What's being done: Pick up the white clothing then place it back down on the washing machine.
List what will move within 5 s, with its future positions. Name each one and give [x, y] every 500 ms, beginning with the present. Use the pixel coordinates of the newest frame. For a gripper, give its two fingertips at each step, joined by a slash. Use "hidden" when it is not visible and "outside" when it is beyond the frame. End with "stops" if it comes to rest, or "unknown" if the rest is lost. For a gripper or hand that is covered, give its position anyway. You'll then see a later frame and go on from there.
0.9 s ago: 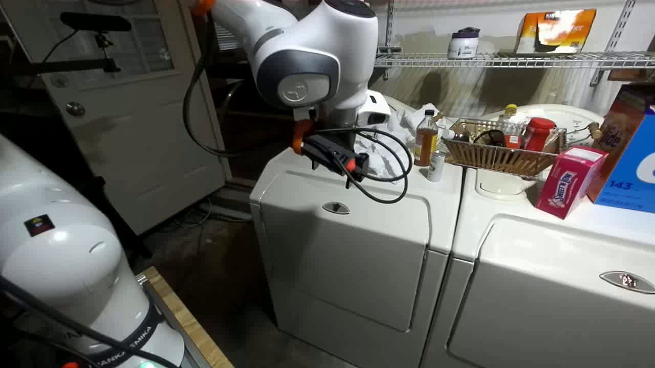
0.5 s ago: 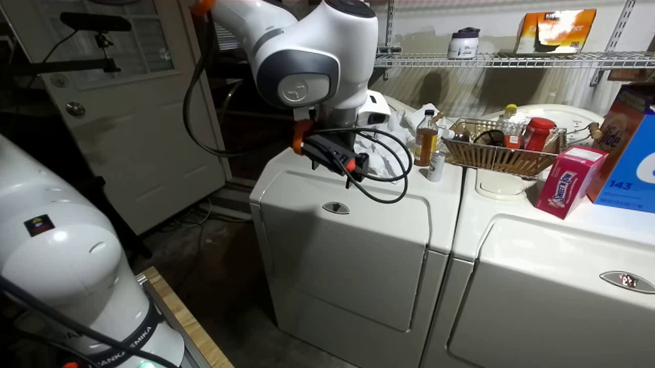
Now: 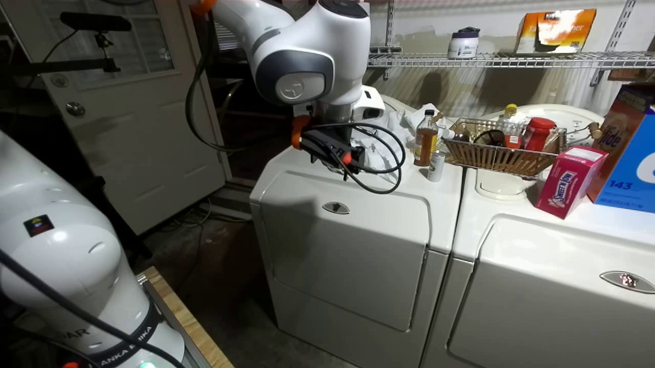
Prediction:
white clothing: [389, 146] [389, 146] [389, 146] [389, 146] [389, 146] [389, 146] [389, 147] [389, 148] [387, 144] [382, 132] [372, 115]
gripper: [346, 179]/[317, 163] [356, 163]/[327, 154] [376, 146]/[347, 147] [394, 142]/[368, 149] [394, 142]/[368, 149] [387, 152]/[363, 160] [390, 154]/[369, 164] [386, 155]/[376, 161] [384, 150]/[383, 151] [380, 122]/[379, 123] [366, 87]/[364, 87]

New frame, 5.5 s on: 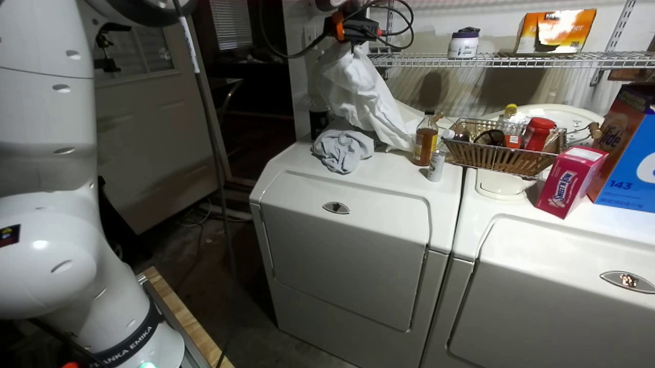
white clothing: [363, 99] [353, 84] [346, 85] [350, 90] [372, 112] [385, 135] [384, 147] [379, 152] stops
gripper: [353, 51]/[351, 50] [340, 26]/[339, 25] outside outside [388, 53]/[386, 52] [401, 108]/[400, 107] [398, 135]/[397, 135] [384, 156]/[383, 155] [385, 163]/[383, 162] [390, 152]/[375, 151] [385, 133]/[356, 130]

